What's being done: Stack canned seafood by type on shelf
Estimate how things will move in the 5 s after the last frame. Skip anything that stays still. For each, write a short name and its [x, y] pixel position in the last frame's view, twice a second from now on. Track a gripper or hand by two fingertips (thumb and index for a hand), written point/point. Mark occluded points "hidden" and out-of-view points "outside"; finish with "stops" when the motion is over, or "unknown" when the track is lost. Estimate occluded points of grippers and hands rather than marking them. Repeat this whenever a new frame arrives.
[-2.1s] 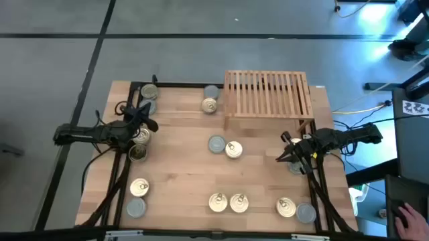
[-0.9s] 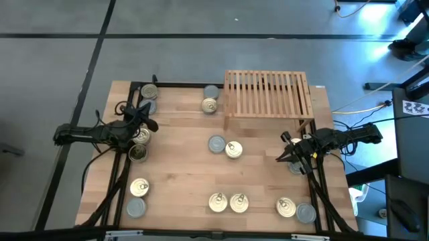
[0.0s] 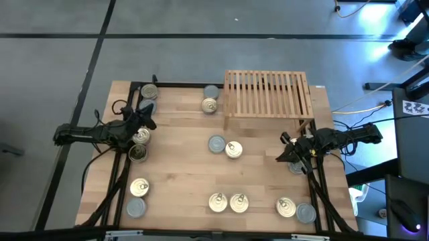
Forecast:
grey-lidded can: [217, 144] [217, 144] [217, 144] [217, 144] [217, 144] [214, 144] [195, 149] [190, 149] stops
robot's left gripper: [155, 105]/[155, 105] [171, 121]/[171, 121] [192, 126]/[192, 126] [218, 138]/[218, 138] [221, 145]/[221, 145] [211, 146]/[211, 146] [196, 148]/[196, 148] [223, 144]/[223, 144] [233, 141]/[234, 151] [234, 143]/[235, 153] [234, 145]/[234, 155]
robot's right gripper: [277, 160]/[276, 160] [272, 148]/[271, 147] [271, 141]/[271, 141] [271, 140]/[271, 139] [269, 141]/[269, 140] [266, 143]/[266, 142] [265, 142]/[265, 142] [265, 142]/[265, 142] [265, 142]/[265, 142] [265, 142]/[265, 141] [261, 148]/[261, 140]

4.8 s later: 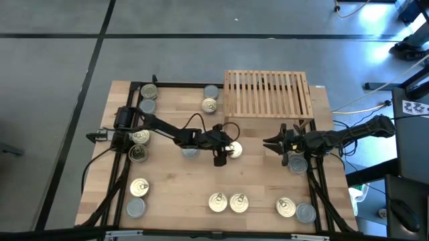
blue-labelled pull-tab can: [233, 150] [234, 150] [234, 149] [234, 149] [234, 149] [234, 149] [235, 146] [238, 137] [241, 124] [240, 96] [236, 82]
robot's left gripper: [233, 141]/[234, 151] [233, 145]/[234, 155] [230, 144]/[232, 153] [230, 144]/[232, 152] [230, 144]/[232, 152] [231, 143]/[233, 151] [231, 141]/[233, 150] [223, 135]/[224, 145] [218, 136]/[219, 146] [210, 142]/[213, 151] [210, 142]/[213, 151]
robot's right gripper: [263, 146]/[263, 142] [258, 152]/[258, 142] [249, 158]/[247, 147] [242, 159]/[239, 150] [242, 158]/[238, 147] [238, 153]/[235, 144] [237, 150]/[235, 144] [239, 152]/[238, 146] [244, 126]/[247, 119] [243, 98]/[246, 90] [238, 86]/[239, 78]

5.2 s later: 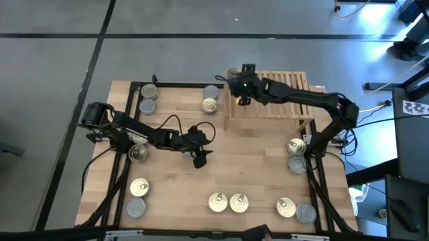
purple-labelled pull-tab can: [218, 202] [218, 202] [218, 202] [218, 202] [218, 202] [218, 202] [218, 202] [218, 202] [218, 197] [219, 189] [221, 157]
robot's left gripper: [210, 142]/[213, 151] [211, 142]/[213, 151] [211, 142]/[213, 151] [211, 142]/[213, 151] [210, 141]/[213, 150] [215, 151]/[215, 162] [197, 153]/[198, 163] [214, 175]/[213, 186] [219, 188]/[217, 199] [219, 168]/[219, 178] [221, 147]/[222, 157]
robot's right gripper: [238, 83]/[239, 75] [237, 84]/[238, 75] [237, 88]/[239, 75] [240, 84]/[242, 71] [244, 130]/[242, 115] [243, 161]/[240, 148] [242, 163]/[238, 150] [242, 169]/[238, 156] [242, 172]/[237, 159] [241, 173]/[236, 159] [239, 168]/[236, 154]

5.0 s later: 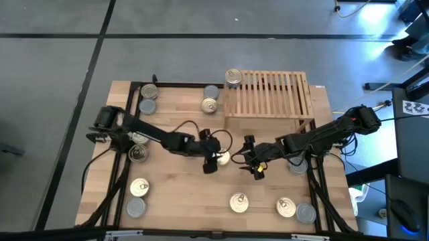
purple-labelled pull-tab can: [221, 157] [221, 157] [222, 156] [222, 155] [221, 154] [222, 154] [225, 153] [233, 135] [235, 99] [235, 78] [233, 70]
robot's left gripper: [221, 147]/[222, 157] [221, 152]/[222, 162] [219, 150]/[219, 159] [218, 149]/[219, 158] [218, 148]/[220, 156] [218, 147]/[220, 156] [215, 145]/[217, 154] [209, 150]/[211, 159] stops
robot's right gripper: [239, 168]/[236, 154] [236, 169]/[232, 156] [231, 171]/[226, 159] [230, 163]/[225, 153] [228, 161]/[223, 152] [224, 158]/[221, 152] [229, 165]/[226, 159] [234, 140]/[234, 132] [237, 100]/[239, 92] [235, 81]/[236, 73] [235, 74]/[236, 66]

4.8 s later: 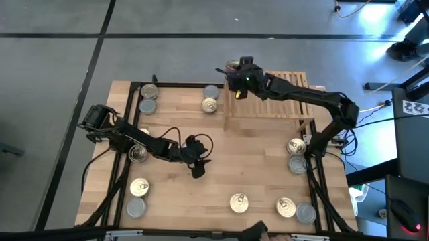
purple-labelled pull-tab can: [233, 70] [232, 70] [232, 68] [234, 68] [236, 69] [237, 68] [237, 69] [237, 69] [237, 69] [237, 68] [239, 82]
hand on the right: [259, 240]/[264, 232] [257, 238]/[262, 225] [257, 239]/[263, 226] [257, 240]/[262, 229] [256, 240]/[261, 231] outside [284, 236]/[297, 226] outside outside outside outside
robot's right gripper: [234, 75]/[235, 67] [233, 77]/[234, 67] [234, 78]/[235, 68] [234, 78]/[234, 73] [235, 79]/[235, 76] [237, 78]/[237, 75] [250, 67]/[256, 55] [243, 73]/[250, 58] [239, 76]/[245, 61] [240, 72]/[243, 64] [243, 87]/[245, 78]

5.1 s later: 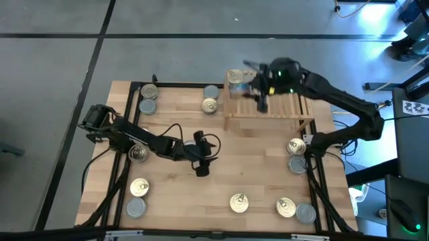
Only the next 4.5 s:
purple-labelled pull-tab can: [240, 86] [236, 101] [232, 117] [229, 130] [229, 139] [228, 137] [228, 112] [230, 86] [233, 74] [234, 71]
robot's left gripper: [217, 147]/[218, 158] [223, 149]/[219, 154] [228, 140]/[223, 139] [229, 139]/[225, 138] [230, 138]/[227, 137] [228, 135]/[228, 138] [226, 103]/[228, 110] [226, 77]/[228, 85] [233, 65]/[234, 73] [234, 67]/[235, 75]
robot's right gripper: [244, 97]/[245, 88] [242, 120]/[242, 111] [235, 131]/[235, 125] [234, 136]/[232, 131] [233, 143]/[231, 138] [244, 141]/[238, 128] [270, 108]/[275, 91] [273, 110]/[279, 93] stops

